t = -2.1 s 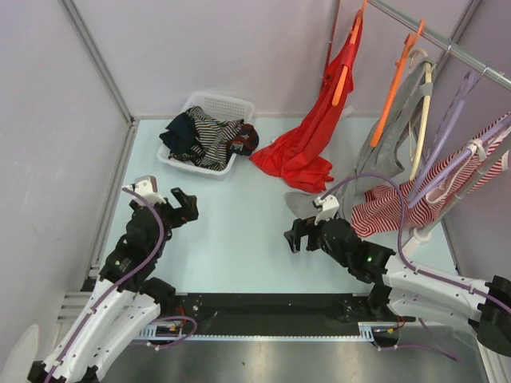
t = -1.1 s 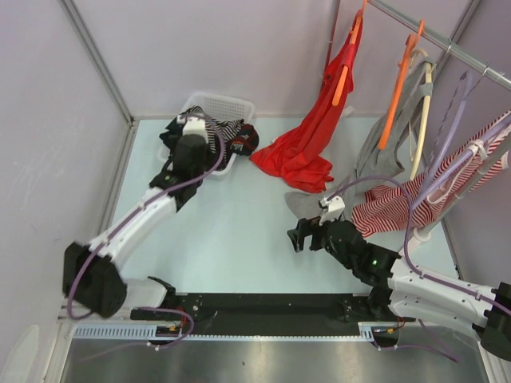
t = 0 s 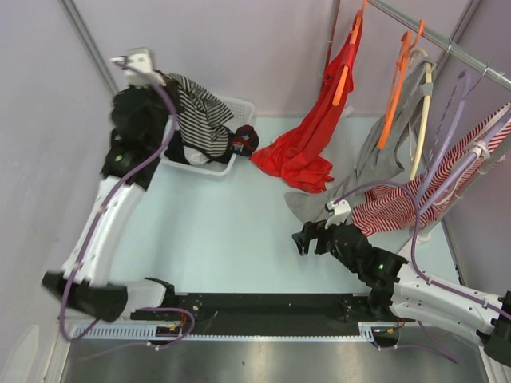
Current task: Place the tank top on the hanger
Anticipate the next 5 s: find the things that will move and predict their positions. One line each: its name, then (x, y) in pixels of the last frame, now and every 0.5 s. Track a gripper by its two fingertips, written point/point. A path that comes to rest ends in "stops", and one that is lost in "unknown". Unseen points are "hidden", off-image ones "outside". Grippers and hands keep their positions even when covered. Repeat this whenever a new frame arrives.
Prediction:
black-and-white striped tank top: (197, 117) (210, 187) (221, 257) stops
orange plastic hanger: (398, 86) (398, 86) (398, 86) (398, 86) (398, 86) (398, 86) (398, 86) (399, 84) (401, 79) (398, 73) (367, 98)
robot's left gripper: (177, 81)/(177, 81) (186, 137)/(209, 145) (181, 181)/(211, 188) (172, 176)/(203, 180) (178, 180)/(209, 185) (190, 182)/(218, 190) stops
robot's right gripper: (294, 235)/(318, 227) (293, 236)/(317, 228) (288, 243)/(311, 234) (256, 262)/(277, 243) (246, 178)/(278, 161) (339, 96)/(381, 95) (370, 100)/(410, 103) (381, 103)/(398, 105) (397, 96)/(399, 96) (394, 88)/(397, 88) (361, 122)/(363, 121)

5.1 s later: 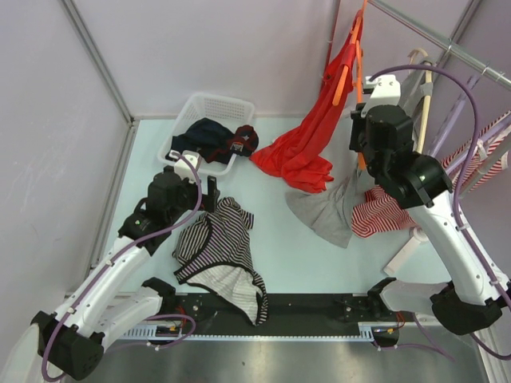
black-and-white striped tank top: (221, 257) (221, 257) (223, 253) (233, 232) (249, 200) (249, 201) (249, 201) (249, 201) (249, 201) (245, 199) (244, 201)
orange plastic hanger: (361, 104) (350, 152) (332, 191) (329, 199) (324, 203) (318, 207) (314, 211) (312, 213) (310, 214) (304, 214) (289, 211)
robot's left gripper: (190, 184)/(219, 191) (200, 196)/(226, 203) (220, 205)/(237, 210) (243, 168)/(243, 168) (221, 183)/(245, 188) (213, 205)/(232, 209) (215, 199)/(234, 204) (217, 201)/(230, 204) (220, 205)/(220, 205) (223, 174)/(223, 174) (219, 174)/(219, 174)
robot's right gripper: (359, 124)/(361, 124) (347, 172)/(349, 171) (335, 210)/(337, 210) (338, 215)/(340, 215) (335, 220)/(337, 220) (327, 224)/(329, 223) (326, 224)/(328, 224) (324, 227)/(326, 226) (322, 227)/(324, 226) (320, 229)/(322, 228) (313, 226)/(315, 225)

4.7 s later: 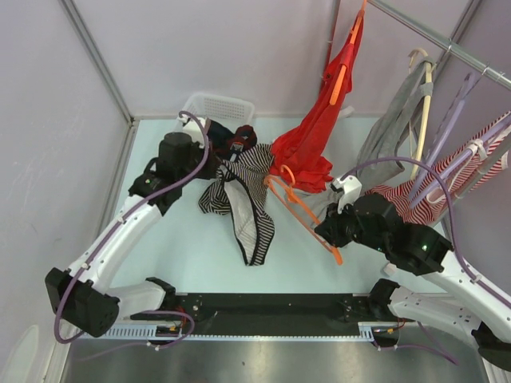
black-and-white striped tank top: (244, 198) (244, 203) (244, 203) (242, 201) (242, 201) (243, 203) (244, 204) (245, 205) (242, 207) (241, 209) (242, 212)
orange plastic hanger: (302, 214) (283, 209) (268, 225) (263, 219) (260, 208) (266, 203) (275, 204) (274, 203) (265, 214) (261, 220) (260, 225)
robot's left gripper: (220, 161)/(220, 161) (220, 178)/(220, 178) (220, 176)/(220, 176) (224, 173)/(224, 173) (240, 171)/(240, 171) (222, 172)/(238, 176) (202, 167)/(226, 177) (200, 185)/(222, 203) (215, 185)/(231, 213) (225, 195)/(233, 224) (228, 202)/(233, 222)
robot's right gripper: (317, 228)/(318, 228) (306, 228)/(307, 227) (290, 238)/(292, 237) (284, 230)/(285, 228) (272, 232)/(273, 230) (286, 226)/(287, 225) (285, 229)/(286, 228) (290, 218)/(291, 217) (285, 228)/(285, 227) (286, 231)/(286, 230) (288, 235)/(288, 234)

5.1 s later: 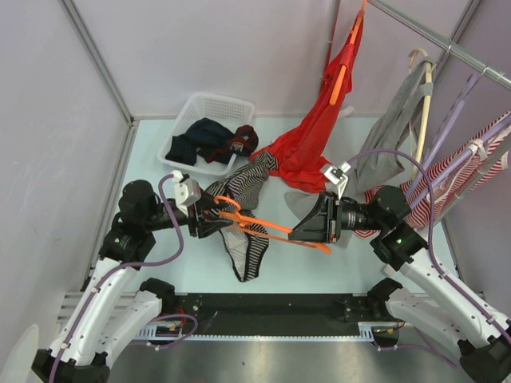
black-and-white striped tank top: (242, 212) (238, 226) (239, 227) (241, 227) (242, 227) (241, 227) (241, 227) (241, 227) (241, 227) (242, 223) (248, 216)
orange plastic hanger: (259, 227) (251, 234) (251, 231) (250, 227) (240, 208) (232, 202) (231, 200) (230, 200) (229, 199) (230, 199) (241, 206)
robot's left gripper: (229, 205)/(233, 221) (232, 223)/(232, 224) (234, 223)/(234, 224) (239, 223)/(240, 225) (225, 201)/(226, 202) (214, 193)/(215, 194) (215, 193)/(216, 194) (213, 193)/(214, 194) (212, 193)/(214, 194) (210, 192)/(212, 193) (220, 203)/(221, 204)
robot's right gripper: (288, 235)/(288, 235) (290, 229)/(290, 229) (293, 224)/(296, 220) (298, 224)/(312, 214) (303, 222)/(322, 214) (263, 284)/(279, 272) (236, 291)/(250, 280) (242, 296)/(253, 289) (246, 298)/(253, 293) (268, 282)/(268, 282) (309, 234)/(309, 234)

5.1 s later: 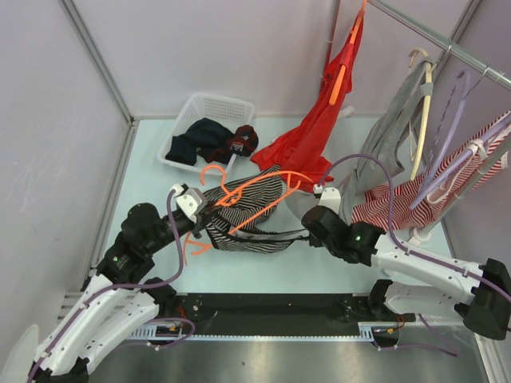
black-and-white striped tank top: (249, 215) (259, 214) (268, 214) (271, 214) (270, 215) (269, 215) (265, 217) (259, 218) (256, 219) (258, 222) (256, 229)
orange plastic hanger: (243, 207) (253, 215) (258, 217) (260, 219) (260, 220) (261, 222) (261, 223) (261, 223) (261, 226) (262, 237) (266, 251)
robot's left gripper: (221, 203)/(222, 205) (230, 210)/(231, 211) (234, 213)/(235, 214) (237, 214)/(238, 216) (238, 215)/(239, 216) (239, 216)/(240, 217) (240, 217)/(240, 218) (239, 216)/(240, 217) (239, 215)/(239, 216) (251, 232)/(251, 234) (254, 242)/(254, 244)
robot's right gripper: (313, 231)/(313, 231) (332, 215)/(332, 215) (342, 206)/(342, 206) (340, 203)/(340, 203) (334, 206)/(334, 206) (324, 205)/(324, 205) (295, 201)/(295, 201) (263, 205)/(263, 205) (252, 234)/(269, 221) (276, 225)/(292, 199) (277, 257)/(283, 232)

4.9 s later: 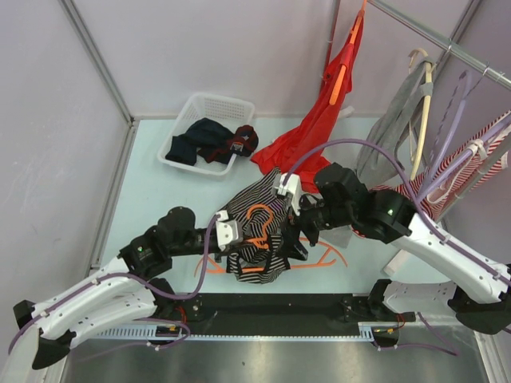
black-and-white striped tank top: (257, 228) (254, 234) (258, 232) (262, 230) (275, 223) (305, 219) (317, 208) (332, 192) (335, 175) (346, 157) (347, 148)
orange plastic hanger: (266, 250) (269, 257) (277, 252) (286, 247) (322, 227) (364, 206) (370, 186) (377, 154) (374, 121) (387, 100) (384, 87)
robot's left gripper: (254, 241)/(254, 243) (256, 247)/(256, 249) (257, 240)/(259, 254) (255, 212)/(265, 246) (233, 170)/(259, 194) (218, 167)/(246, 181) stops
robot's right gripper: (276, 252)/(283, 227) (280, 261)/(284, 243) (282, 257)/(282, 256) (293, 249)/(294, 248) (326, 228)/(328, 227) (367, 203)/(369, 203) (374, 181)/(376, 181) (388, 141)/(390, 141) (376, 107)/(378, 107) (391, 84)/(393, 84) (389, 70)/(391, 70)

